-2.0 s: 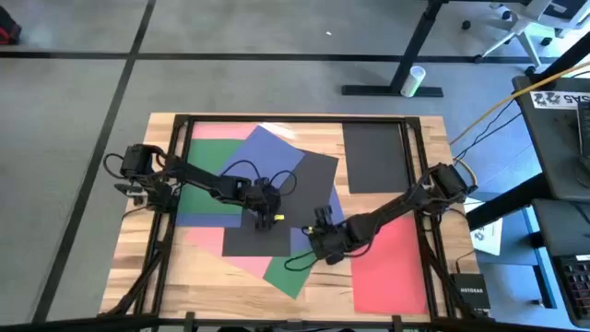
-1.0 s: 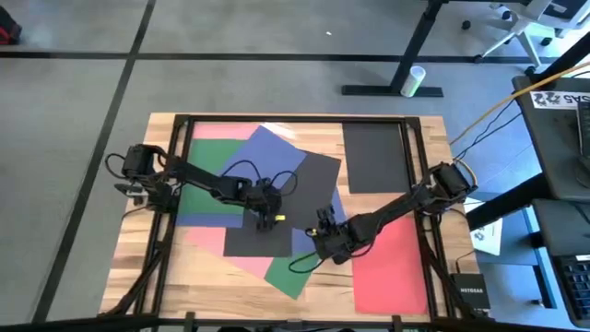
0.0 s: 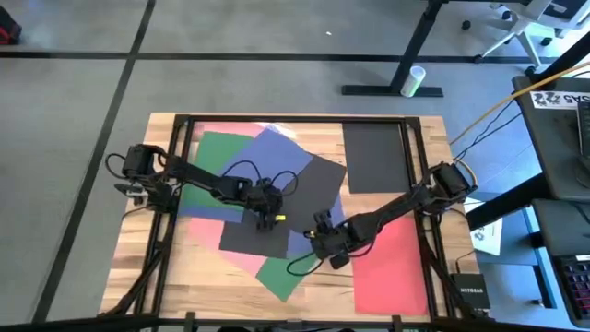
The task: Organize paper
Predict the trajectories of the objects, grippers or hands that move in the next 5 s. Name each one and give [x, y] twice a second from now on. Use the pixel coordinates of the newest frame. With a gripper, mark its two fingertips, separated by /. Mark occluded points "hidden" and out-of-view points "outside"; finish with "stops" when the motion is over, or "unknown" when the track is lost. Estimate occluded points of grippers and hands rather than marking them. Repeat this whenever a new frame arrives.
black paper sheet: [303, 193] [303, 193] [302, 196] [300, 208] stops
black paper sheet: [259, 215] [259, 215] [256, 217] [251, 223] stops
blue paper sheet: [306, 221] [306, 221] [304, 225] [303, 234] stops
green paper sheet: [286, 245] [286, 245] [281, 249] [272, 261] [268, 266] stops
pink paper sheet: [239, 229] [239, 229] [236, 230] [229, 232] stops
left gripper: [277, 211]/[277, 207] [277, 211]/[277, 207] [275, 213]/[276, 209] [270, 221]/[271, 217] [269, 225]/[270, 221] [271, 226]/[272, 222] [272, 226]/[272, 223] [273, 227]/[274, 223] [274, 227]/[275, 223] [277, 229]/[277, 225] [273, 226]/[274, 222]

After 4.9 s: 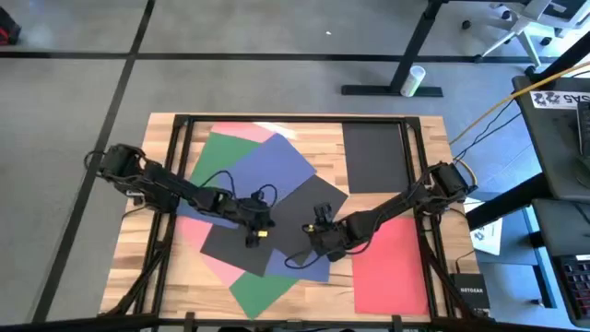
left gripper: [274, 226]/[275, 222] [268, 226]/[269, 223] [268, 227]/[269, 224] [267, 227]/[268, 224] [265, 226]/[266, 223] [262, 224]/[263, 222] [261, 223]/[262, 220] stops

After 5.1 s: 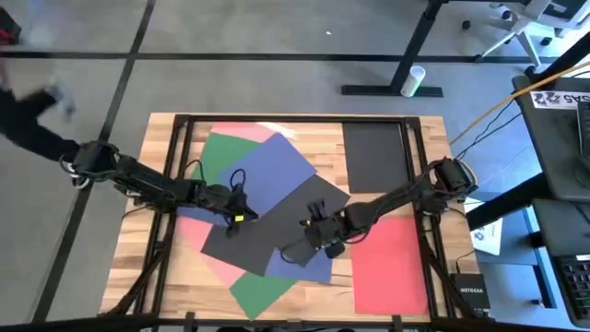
right gripper: [301, 227]/[300, 221] [301, 239]/[300, 234] [301, 240]/[299, 236] [299, 243]/[297, 239] [299, 252]/[297, 246] [296, 265]/[292, 260] [296, 265]/[292, 260] [294, 269]/[290, 265] [294, 266]/[290, 261] stops

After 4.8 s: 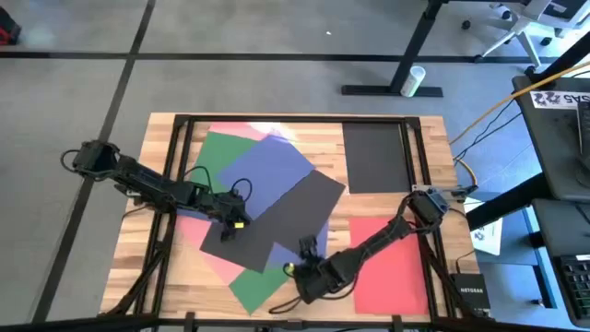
blue paper sheet: [298, 230] [298, 229] [298, 225] [298, 222] [298, 222] [297, 221] [296, 218] stops
right gripper: [296, 264]/[292, 259] [296, 264]/[292, 259] [297, 261]/[293, 256] [298, 258]/[294, 254] [297, 260]/[293, 255] [296, 258]/[293, 254] [294, 253]/[291, 249] stops

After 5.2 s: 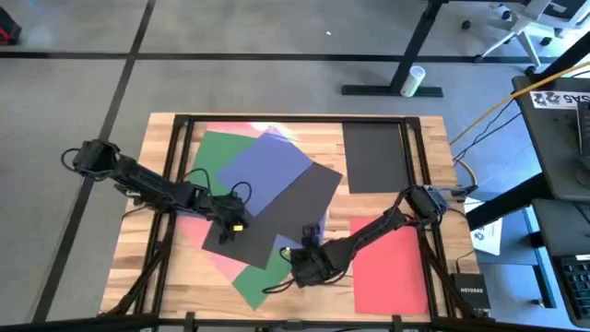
blue paper sheet: [295, 217] [291, 214] [287, 212] [287, 212] stops
green paper sheet: [263, 254] [259, 252] [255, 251] [255, 251] [251, 251] stops
left gripper: [247, 224]/[248, 220] [251, 230]/[252, 227] [254, 234]/[255, 232] [254, 235]/[255, 232] [255, 235]/[256, 232] [257, 243]/[258, 240] stops
right gripper: [292, 251]/[289, 246] [289, 248]/[285, 243] [287, 245]/[283, 241] [289, 246]/[285, 242] [287, 247]/[283, 243] stops

